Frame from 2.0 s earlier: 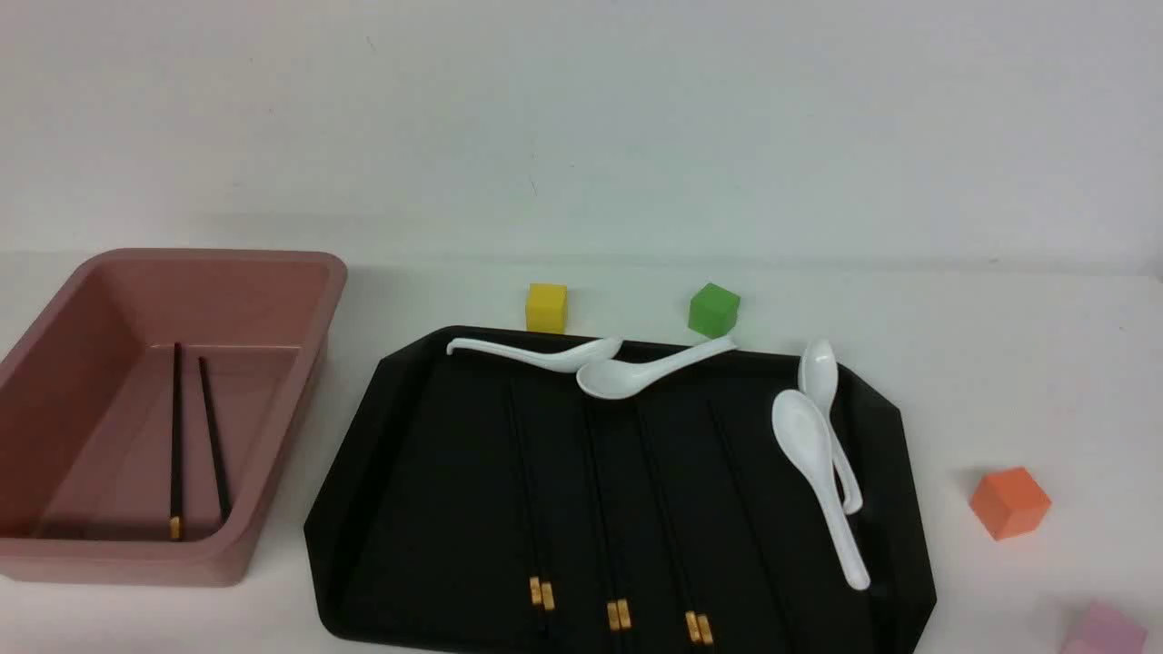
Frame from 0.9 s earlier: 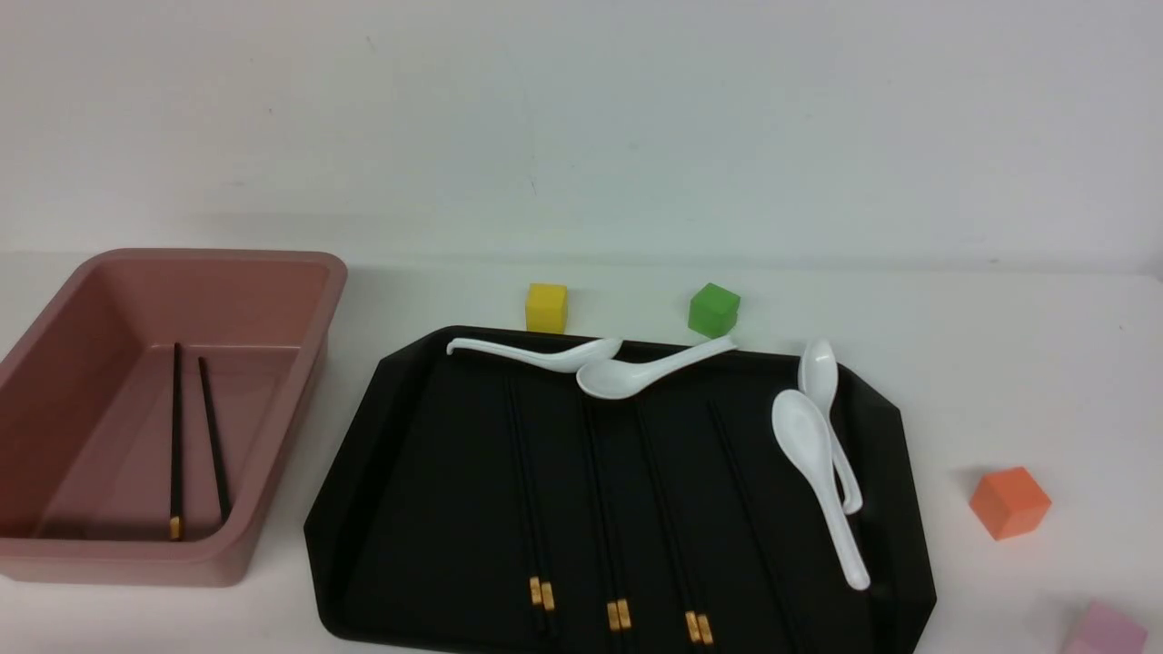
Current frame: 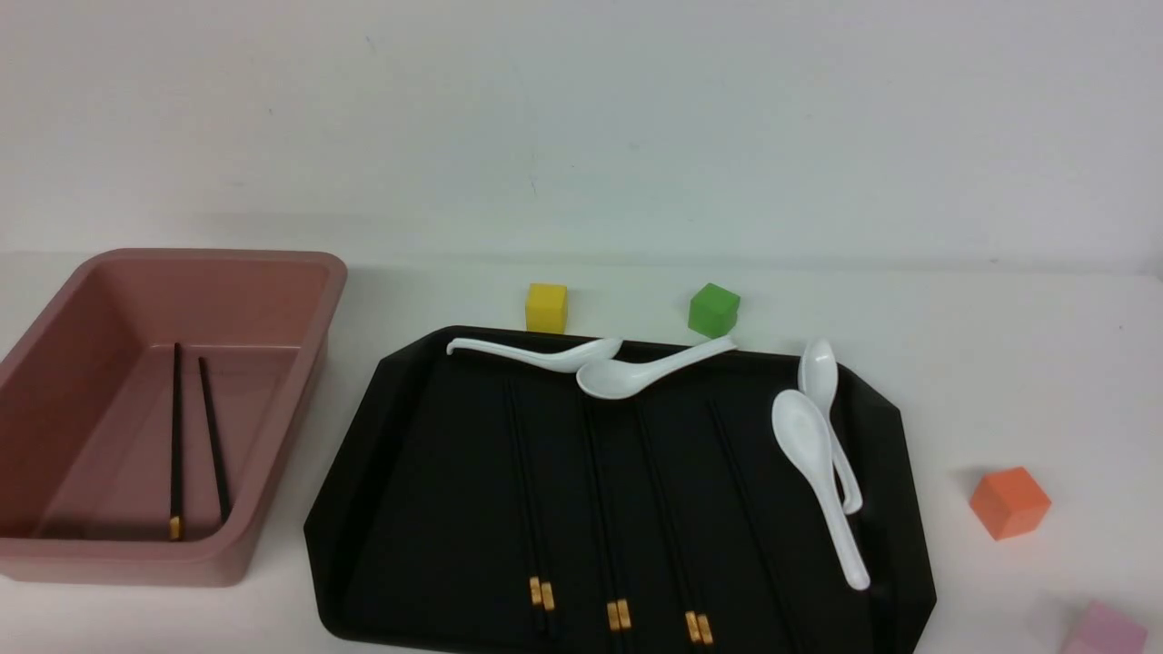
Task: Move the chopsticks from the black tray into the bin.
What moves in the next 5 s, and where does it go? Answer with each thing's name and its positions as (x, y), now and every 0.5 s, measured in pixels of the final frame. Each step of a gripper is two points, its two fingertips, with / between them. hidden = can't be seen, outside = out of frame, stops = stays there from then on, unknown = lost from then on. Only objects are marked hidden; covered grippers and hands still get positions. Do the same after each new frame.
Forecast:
black gold-banded chopstick: (525, 503) (525, 503) (525, 503) (525, 503) (525, 503) (525, 503) (525, 503) (528, 503) (524, 443) (394, 344) (236, 356)
black gold-banded chopstick: (534, 503) (534, 503) (534, 503) (534, 503) (534, 503) (534, 503) (534, 503) (537, 503) (534, 446) (406, 347) (247, 358)
robot's left gripper: outside (81, 642)/(72, 629) outside (208, 574)/(208, 574) (464, 627)/(464, 627) (496, 568)/(536, 555) (517, 582)/(560, 571) (527, 578)/(554, 572) (541, 547)/(560, 541) (349, 376)/(373, 373) (72, 424)/(98, 418)

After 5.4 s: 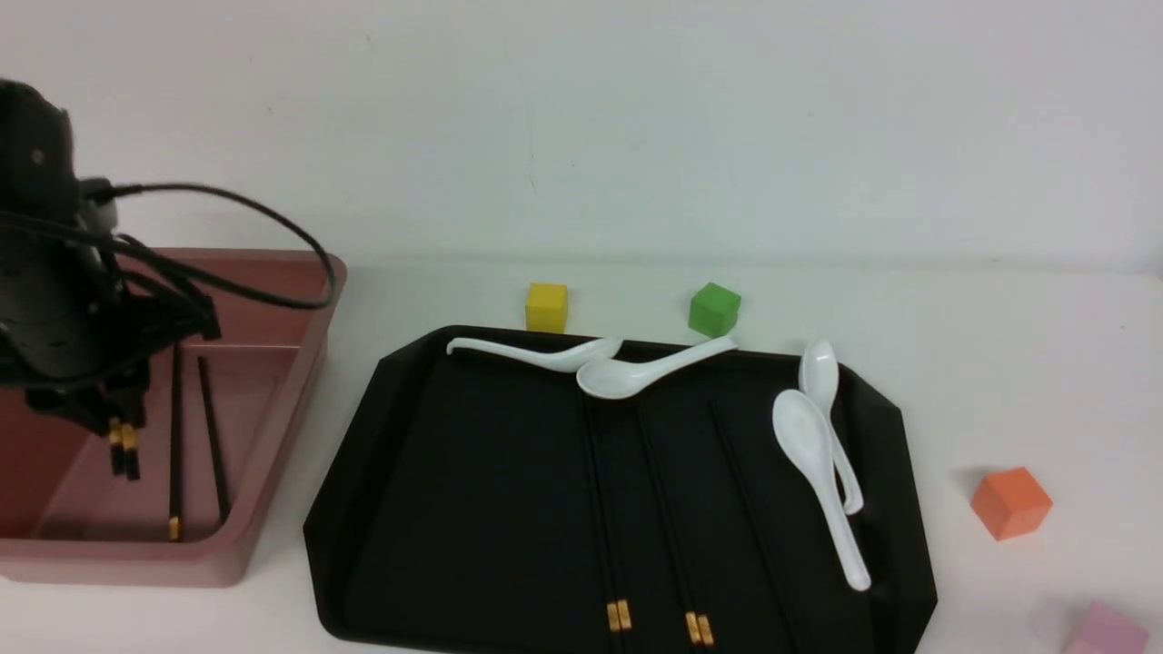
black gold-banded chopstick: (109, 365) (156, 441) (164, 441) stops
black gold-banded chopstick: (120, 367) (187, 431) (199, 431) (211, 431) stops
robot's left gripper: (109, 418)/(133, 412) (124, 466)/(170, 455) (162, 456)/(162, 456) (126, 589)/(126, 589) outside outside outside outside stops

